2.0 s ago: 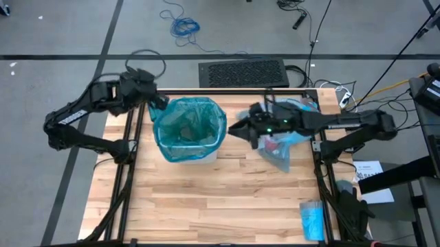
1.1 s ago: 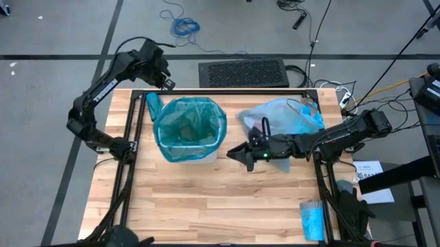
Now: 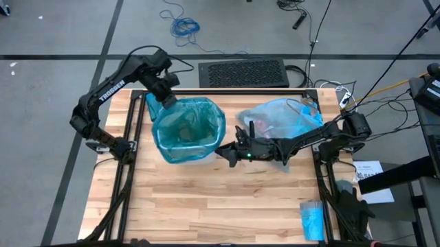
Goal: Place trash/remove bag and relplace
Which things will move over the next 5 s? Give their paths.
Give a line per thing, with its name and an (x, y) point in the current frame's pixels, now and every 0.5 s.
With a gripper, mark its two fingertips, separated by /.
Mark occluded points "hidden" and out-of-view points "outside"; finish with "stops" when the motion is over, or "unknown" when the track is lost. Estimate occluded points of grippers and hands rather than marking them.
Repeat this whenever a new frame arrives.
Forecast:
white bin with teal liner: (189, 131) (186, 136) (184, 136) (184, 136) (184, 136) (184, 136) (184, 137) (193, 134) (210, 133) (219, 146) (219, 147)
robot's left gripper: (177, 109)/(177, 109) (185, 113)/(185, 113) (162, 101)/(162, 101) (149, 112)/(151, 114) (148, 115)/(151, 117) (151, 119)/(153, 122) (157, 122)/(159, 125) (165, 124)/(165, 124) (184, 140)/(184, 140) (187, 147)/(188, 147) (184, 141)/(190, 144)
robot's right gripper: (215, 150)/(216, 148) (214, 145)/(216, 144) (215, 150)/(216, 149) (219, 148)/(220, 146) (229, 135)/(230, 134) (236, 129)/(237, 127) (236, 130)/(238, 128) (237, 132)/(238, 130) (266, 129)/(266, 126) (270, 133)/(270, 131) (266, 134)/(266, 131)

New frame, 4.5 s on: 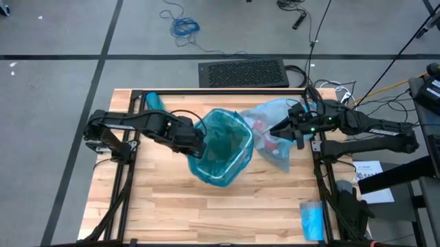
robot's left gripper: (187, 147)/(188, 147) (184, 141)/(190, 143) (179, 134)/(185, 135) (188, 142)/(194, 143) (185, 145)/(191, 147) (186, 146)/(187, 146) (183, 149)/(183, 149) (183, 150)/(183, 150) (182, 152)/(182, 152) stops
robot's right gripper: (270, 133)/(270, 131) (266, 134)/(266, 131) (264, 135)/(263, 132) (261, 136)/(260, 135) (261, 137)/(260, 136) (261, 137)/(260, 136) (261, 137)/(259, 136) (255, 138)/(253, 138) (250, 138)/(249, 138) stops

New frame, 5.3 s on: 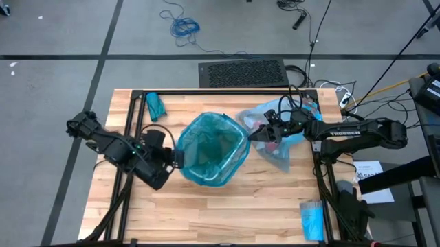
white bin with teal liner: (213, 149) (212, 149) (212, 149) (212, 149) (211, 149) (211, 149) (212, 149) (213, 149) (214, 150) (230, 151) (232, 152)
robot's left gripper: (177, 153)/(177, 153) (177, 151)/(177, 151) (178, 149)/(178, 149) (174, 149)/(174, 149) (173, 146)/(173, 146) (170, 147)/(173, 148) (152, 148)/(154, 152) (154, 151)/(157, 154) (175, 148)/(178, 150) (196, 157)/(199, 158) (195, 156)/(196, 157)
robot's right gripper: (247, 138)/(247, 138) (247, 136)/(247, 136) (247, 137)/(247, 137) (247, 136)/(247, 136) (248, 136)/(248, 136) (254, 134)/(248, 133) (258, 129)/(250, 129) (250, 123)/(246, 122) (254, 127)/(249, 126) (270, 134)/(266, 132) (280, 135)/(276, 133)

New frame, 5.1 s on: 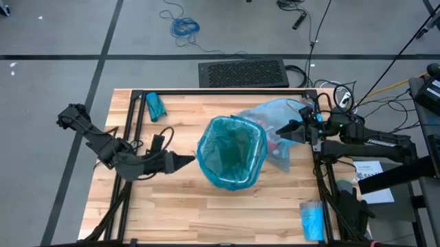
robot's left gripper: (195, 157)/(196, 157) (202, 168)/(203, 168) (205, 161)/(206, 161) (203, 160)/(204, 160) (191, 167)/(191, 167) (193, 158)/(194, 158) (195, 161)/(200, 161) (199, 156)/(204, 155) (204, 163)/(206, 162) (203, 166)/(203, 166) (199, 169)/(199, 169)
robot's right gripper: (280, 135)/(276, 133) (279, 136)/(275, 134) (279, 136)/(275, 134) (278, 137)/(275, 135) (273, 138)/(271, 136) (269, 136)/(267, 134) stops

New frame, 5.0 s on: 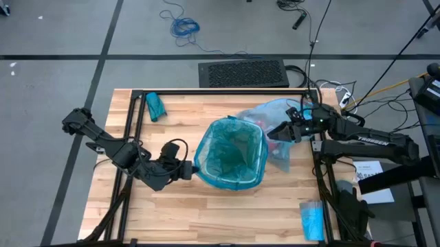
white bin with teal liner: (231, 153) (232, 153) (232, 152) (236, 155) stops
robot's left gripper: (199, 169)/(199, 169) (201, 172)/(201, 172) (200, 171)/(200, 171) (208, 179)/(208, 179) (210, 174)/(210, 174) (212, 169)/(212, 169) (215, 172)/(215, 172) (214, 176)/(214, 176) (212, 173)/(212, 173) (209, 182)/(209, 182) (204, 174)/(205, 174)
robot's right gripper: (268, 137)/(267, 135) (261, 137)/(260, 135) (260, 134)/(260, 134) (260, 138)/(260, 138) (260, 141)/(260, 141) (258, 144)/(258, 144) (258, 143)/(258, 143) (262, 142)/(262, 141) (267, 141)/(266, 138) stops

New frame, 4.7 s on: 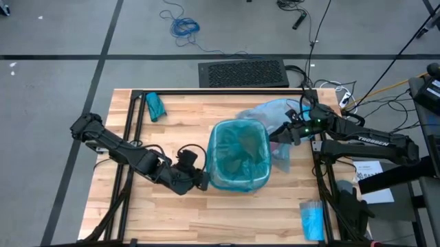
white bin with teal liner: (239, 155) (238, 155) (237, 155) (237, 155) (237, 155) (236, 155) (236, 155) (233, 156) (227, 147) (223, 140) (222, 146)
robot's left gripper: (209, 176)/(209, 176) (202, 175)/(206, 175) (196, 160)/(201, 162) (202, 120)/(202, 120) (211, 114)/(212, 115) (216, 116)/(218, 122) (220, 120)/(220, 127) (223, 128)/(224, 132) (199, 125)/(199, 125) (197, 136)/(197, 136) (193, 136)/(196, 137)
robot's right gripper: (269, 139)/(268, 137) (269, 139)/(268, 137) (274, 134)/(271, 132) (274, 142)/(274, 142) (266, 142)/(266, 141) (272, 133)/(269, 131) (273, 134)/(270, 132) (281, 133)/(278, 131) (283, 135)/(281, 133) (276, 144)/(274, 141) (276, 145)/(274, 142)

